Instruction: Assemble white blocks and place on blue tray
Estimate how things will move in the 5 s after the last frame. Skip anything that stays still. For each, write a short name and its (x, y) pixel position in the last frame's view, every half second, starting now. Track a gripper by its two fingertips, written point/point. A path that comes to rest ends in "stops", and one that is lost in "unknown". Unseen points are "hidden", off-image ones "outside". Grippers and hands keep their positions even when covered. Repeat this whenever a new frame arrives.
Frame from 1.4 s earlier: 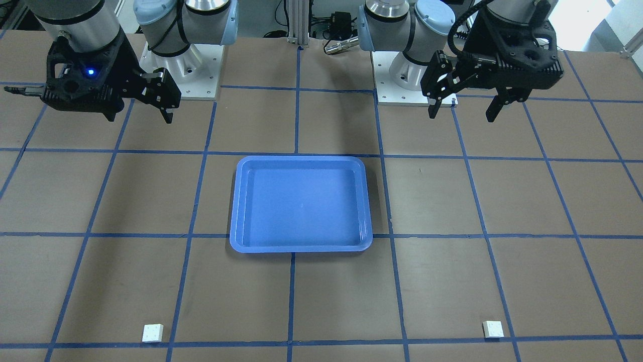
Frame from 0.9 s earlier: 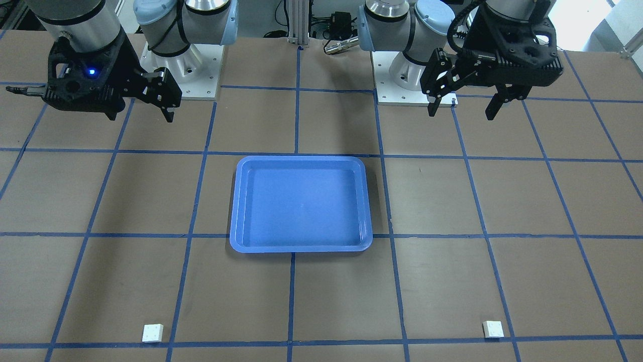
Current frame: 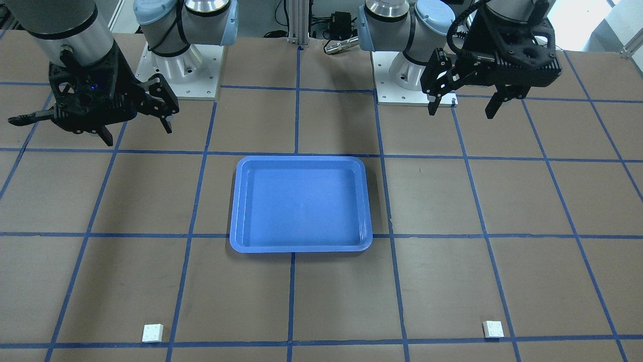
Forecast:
robot's left gripper: (484, 117)/(432, 114) (486, 117)/(434, 114) (496, 153)/(446, 151) (489, 233)/(442, 229) (498, 284)/(454, 281) (515, 319)/(473, 315) (513, 321)/(474, 321) (513, 325)/(474, 325) (509, 327)/(474, 326) (497, 327)/(481, 327) (495, 326)/(480, 326)
robot's right gripper: (168, 131)/(114, 143) (148, 159)/(100, 189) (125, 198)/(82, 237) (117, 239)/(84, 285) (114, 276)/(92, 326) (125, 299)/(110, 348) (140, 310)/(127, 356) (146, 310)/(133, 356) (151, 309)/(139, 353) (153, 309)/(143, 350) (154, 311)/(145, 350)

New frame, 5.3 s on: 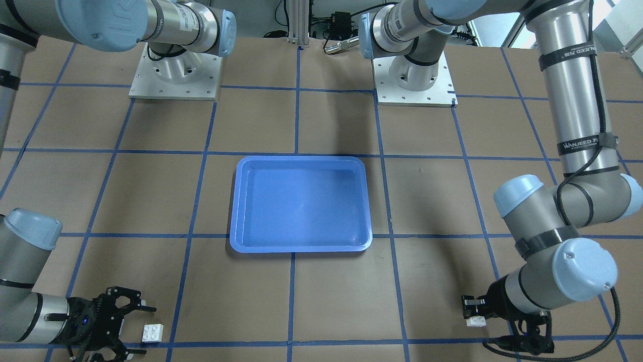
white block: (153, 333) (152, 333) (151, 333) (158, 322) (168, 307) (187, 268) (207, 237) (228, 227) (249, 217) (261, 213) (269, 212)
white block: (476, 318) (423, 281) (371, 244) (345, 221) (330, 203) (325, 205) (322, 206) stops
robot's left gripper: (480, 315)/(465, 314) (439, 276)/(423, 275) (377, 240)/(361, 239) (344, 207)/(329, 206) (334, 202)/(320, 202) (329, 204)/(316, 204) (325, 202)/(311, 203) (320, 200)/(307, 200) (320, 199)/(305, 200) (323, 199)/(301, 200) (336, 203)/(308, 205)
robot's right gripper: (155, 311)/(146, 350) (157, 318)/(151, 343) (154, 323)/(149, 340) (152, 320)/(146, 338) (173, 286)/(168, 304) (194, 242)/(190, 258) (220, 222)/(217, 237) (241, 215)/(239, 228) (251, 211)/(249, 224) (259, 208)/(258, 220) (267, 207)/(266, 219)

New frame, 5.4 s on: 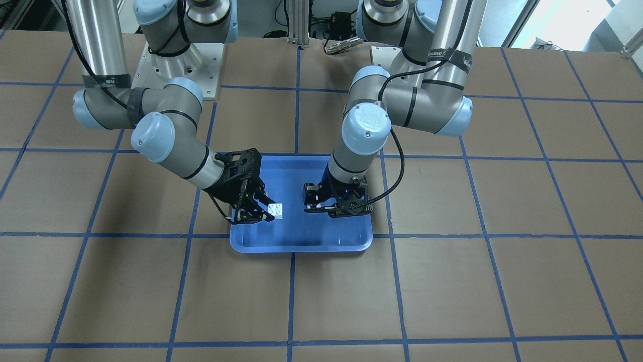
white block: (275, 210) (280, 209) (285, 208) (290, 207) (293, 207) stops
robot's left gripper: (339, 205)/(312, 207) (341, 203)/(325, 205) (334, 204)/(328, 205) (326, 202)/(325, 203) (322, 201)/(322, 201) stops
robot's right gripper: (275, 206)/(274, 218) (283, 204)/(282, 216) (286, 202)/(286, 214) (289, 201)/(288, 213) (292, 204)/(292, 215) (296, 203)/(295, 214) (296, 203)/(295, 214) (295, 195)/(293, 219) (295, 192)/(290, 222) (296, 191)/(288, 221) (295, 193)/(281, 224)

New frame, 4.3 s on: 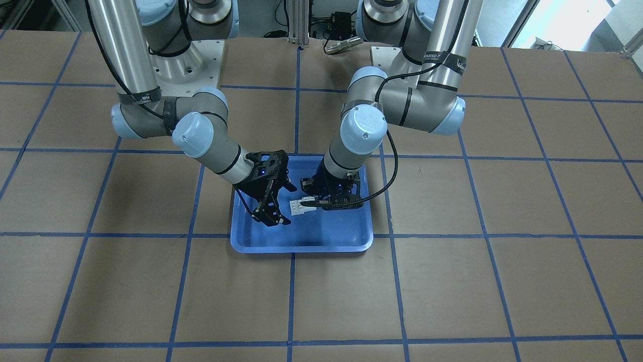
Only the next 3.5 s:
robot's left gripper: (317, 199)/(317, 199) (317, 198)/(317, 199) (331, 201)/(317, 201) (375, 185)/(336, 186) (438, 156)/(392, 158) (469, 148)/(422, 150) (472, 141)/(423, 139) (472, 138)/(422, 135)
robot's right gripper: (295, 191)/(289, 221) (296, 190)/(285, 222) (292, 195)/(273, 226) (269, 192)/(239, 221) (228, 190)/(185, 206) (183, 149)/(138, 151) (175, 115)/(130, 111) (175, 102)/(129, 97)

